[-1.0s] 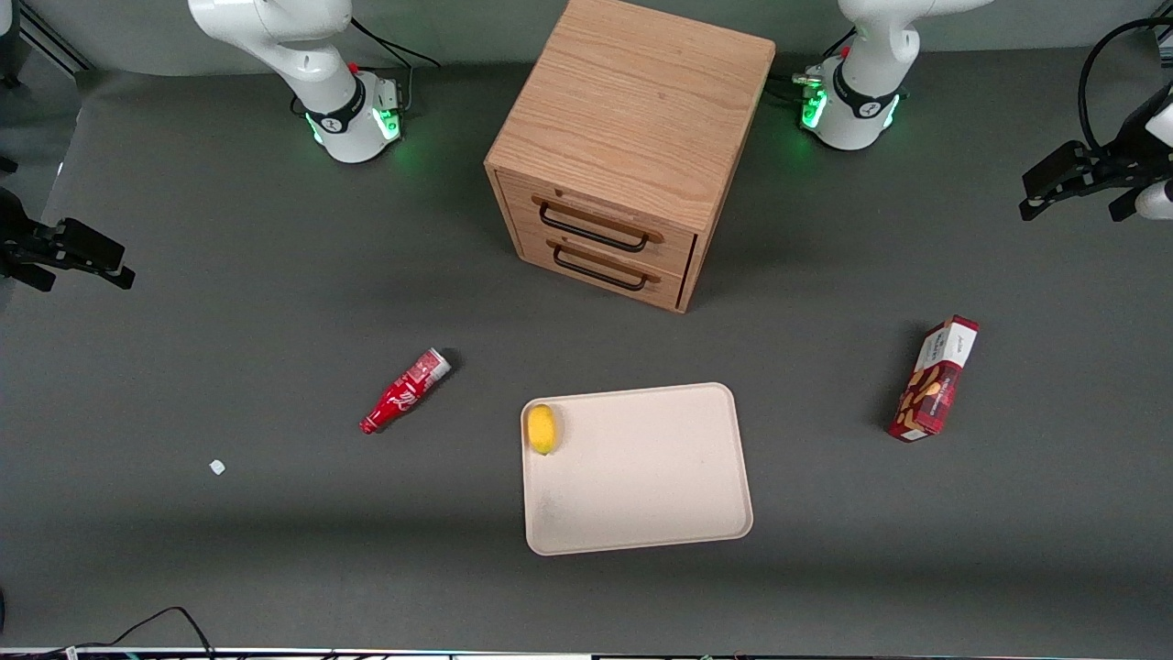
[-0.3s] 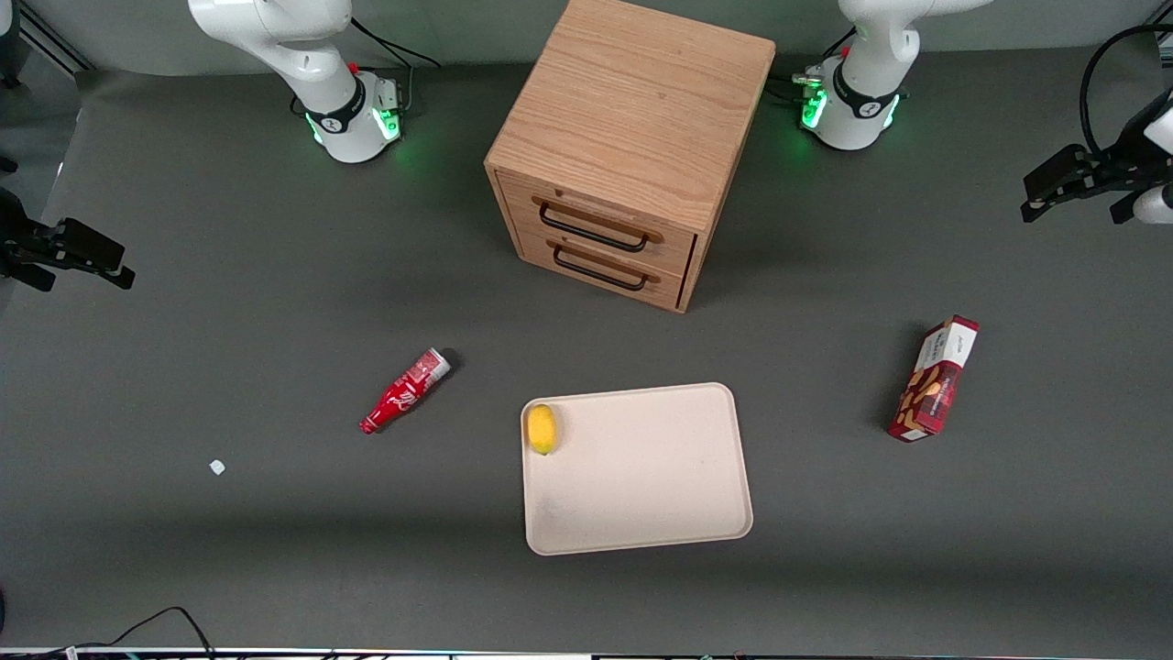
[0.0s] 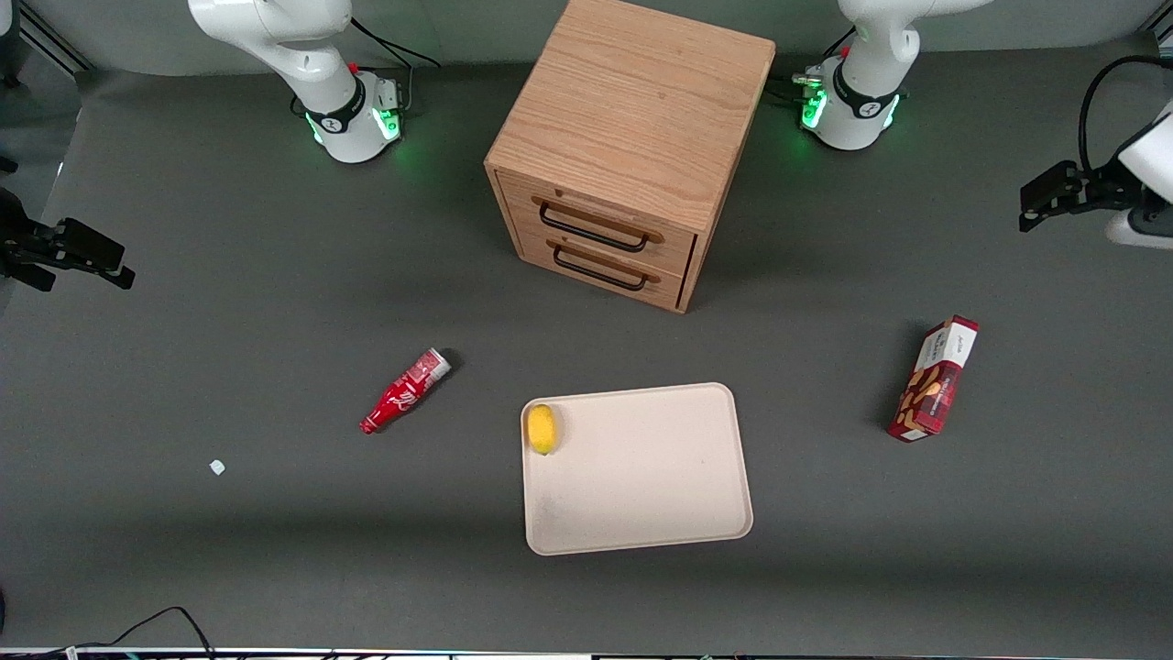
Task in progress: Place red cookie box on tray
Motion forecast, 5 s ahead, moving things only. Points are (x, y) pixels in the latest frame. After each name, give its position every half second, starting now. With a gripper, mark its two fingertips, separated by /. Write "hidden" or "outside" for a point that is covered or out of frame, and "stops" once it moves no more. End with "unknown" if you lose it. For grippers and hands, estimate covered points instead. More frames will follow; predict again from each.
red cookie box: (935, 379) (935, 379) (935, 379) (935, 379) (935, 379) (935, 379) (935, 379) (944, 380) (975, 373) (948, 374) (829, 414)
gripper: (1023, 226)/(1106, 235) (1026, 280)/(1106, 292) (1013, 336)/(1084, 355) (962, 362)/(1021, 383) (933, 359)/(986, 381) (915, 370)/(967, 391) (919, 377)/(943, 387) (929, 382)/(940, 387) (976, 373)/(987, 377) (939, 368)/(952, 370) (811, 415)/(823, 413)

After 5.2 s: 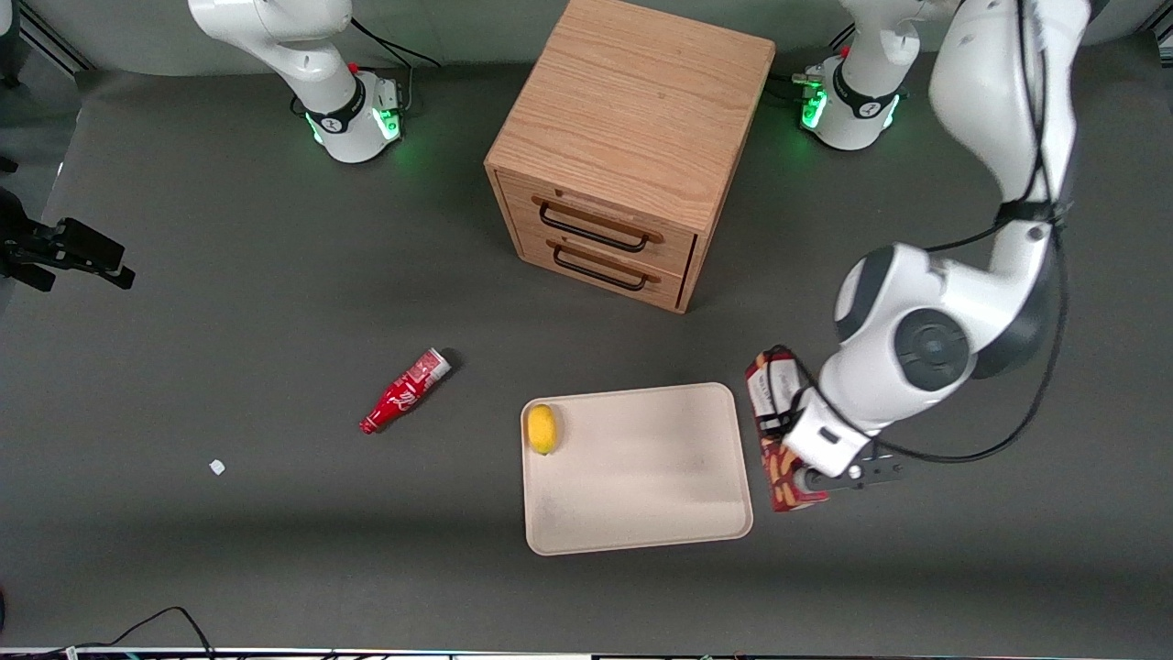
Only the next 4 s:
red cookie box: (786, 429) (733, 449) (730, 448) stops
gripper: (778, 435)/(789, 434) (723, 452)/(733, 450) (722, 452)/(732, 450) (709, 464)/(748, 460) (705, 473)/(757, 467) (725, 470)/(785, 463) (859, 392)/(927, 376) (979, 310)/(1056, 298) (1015, 237)/(1099, 233)

